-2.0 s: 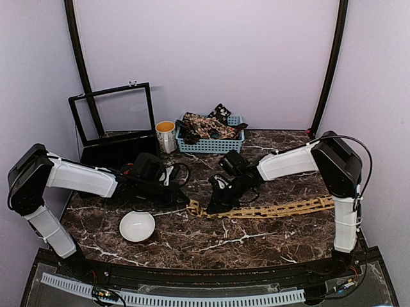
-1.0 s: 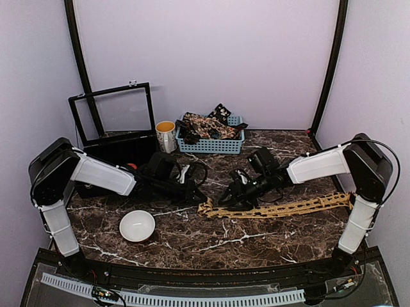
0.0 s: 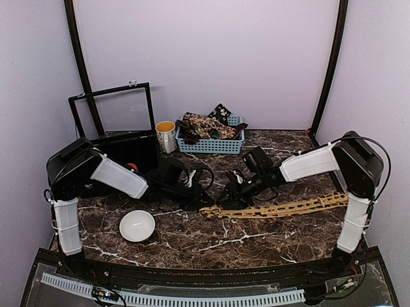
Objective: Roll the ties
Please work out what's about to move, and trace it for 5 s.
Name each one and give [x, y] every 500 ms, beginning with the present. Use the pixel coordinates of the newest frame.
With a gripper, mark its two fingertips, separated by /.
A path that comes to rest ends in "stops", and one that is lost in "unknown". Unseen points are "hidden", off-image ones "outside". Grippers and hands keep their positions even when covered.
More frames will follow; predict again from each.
robot's left gripper: [213, 204]/[214, 203] [211, 205]/[213, 205] [192, 176]/[208, 184] [204, 193]/[212, 210] [214, 208]/[217, 221] [213, 211]/[214, 219] [212, 211]/[214, 219] [206, 208]/[209, 221] [203, 211]/[206, 221] [215, 204]/[219, 222] [216, 212]/[217, 220]
robot's right gripper: [217, 204]/[223, 208] [220, 209]/[221, 210] [220, 209]/[220, 209] [219, 208]/[219, 208] [219, 208]/[220, 209] [215, 208]/[220, 211] [216, 211]/[217, 212] [221, 214]/[221, 214] [221, 215]/[221, 215] [221, 215]/[221, 215] [227, 201]/[233, 203]

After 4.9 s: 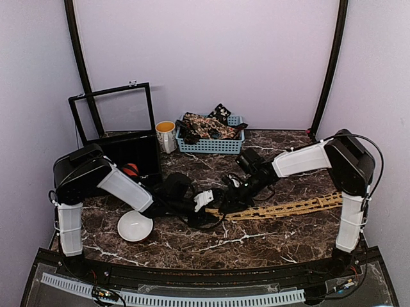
robot's left gripper: [216, 212]/[217, 220] [216, 212]/[217, 220] [215, 211]/[217, 219] [215, 211]/[216, 219] [214, 211]/[216, 219] [213, 210]/[215, 218] [213, 210]/[215, 218] [208, 209]/[210, 216] stops
robot's right gripper: [220, 211]/[224, 212] [249, 203]/[258, 206] [258, 204]/[274, 208] [274, 207]/[295, 222] [275, 200]/[294, 217] [275, 196]/[291, 212] [245, 194]/[256, 206] [248, 181]/[258, 191] [276, 195]/[287, 204] [287, 197]/[298, 206] [251, 192]/[258, 199]

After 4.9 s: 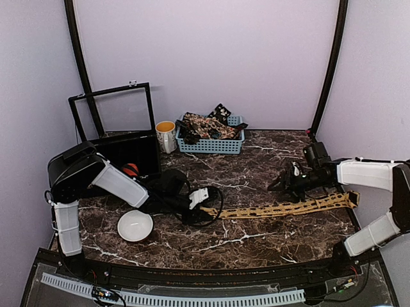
robot's left gripper: [210, 211]/[211, 218] [210, 211]/[211, 218] [210, 211]/[211, 218] [210, 211]/[211, 218] [198, 209]/[202, 222] [200, 210]/[201, 218] [210, 206]/[211, 214] [212, 210]/[214, 217] [212, 212]/[213, 218] [212, 212]/[213, 218] [210, 209]/[213, 221]
robot's right gripper: [268, 189]/[276, 197] [222, 199]/[228, 204] [212, 210]/[218, 214] [213, 213]/[215, 214] [216, 215]/[216, 215] [216, 215]/[216, 215] [216, 215]/[216, 215] [216, 215]/[216, 215] [222, 209]/[227, 212] [212, 205]/[220, 209] [220, 214]/[221, 214]

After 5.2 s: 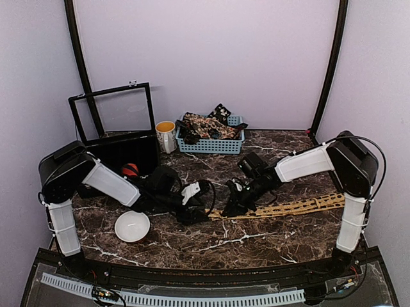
robot's left gripper: [204, 205]/[208, 219] [205, 207]/[209, 222] [216, 208]/[217, 217] [224, 208]/[226, 218] [213, 213]/[215, 224] [224, 201]/[226, 210] [210, 213]/[213, 226] [217, 208]/[219, 215] [225, 207]/[227, 215] [225, 210]/[226, 217] [223, 211]/[224, 218]
robot's right gripper: [224, 215]/[225, 215] [228, 215]/[229, 216] [228, 215]/[229, 216] [228, 215]/[229, 216] [229, 215]/[229, 216] [229, 216]/[229, 216] [229, 216]/[229, 216] [229, 216]/[229, 216] [229, 216]/[229, 216] [228, 215]/[229, 216] [229, 200]/[235, 204]

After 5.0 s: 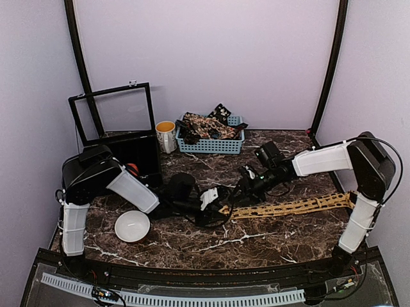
robot's left gripper: [223, 211]/[224, 218] [222, 211]/[224, 218] [220, 209]/[223, 222] [222, 205]/[227, 222] [228, 210]/[231, 222] [228, 210]/[231, 222] [226, 214]/[228, 221] [219, 210]/[222, 223] [214, 198]/[220, 220] [222, 210]/[223, 229] [224, 210]/[225, 229]
robot's right gripper: [229, 200]/[235, 204] [225, 208]/[231, 211] [228, 214]/[228, 214] [228, 214]/[229, 214] [228, 214]/[229, 214] [228, 214]/[228, 214] [230, 214]/[230, 214] [234, 217]/[234, 218] stops

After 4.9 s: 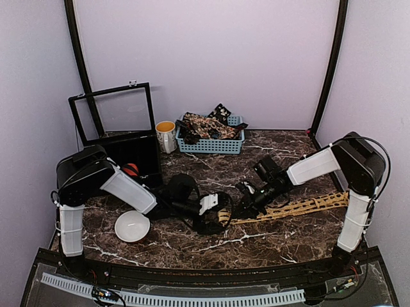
robot's left gripper: [224, 210]/[225, 230] [225, 208]/[226, 227] [222, 215]/[222, 229] [221, 216]/[221, 228] [218, 211]/[224, 233] [223, 215]/[227, 225] [213, 210]/[217, 231] [212, 201]/[220, 220] [219, 211]/[223, 226] [231, 211]/[233, 220] [233, 211]/[235, 220]
robot's right gripper: [234, 217]/[235, 217] [234, 217]/[234, 218] [233, 215]/[233, 215] [229, 210]/[230, 210] [230, 211]/[231, 211] [231, 213]/[232, 213] [231, 217]/[232, 217] stops

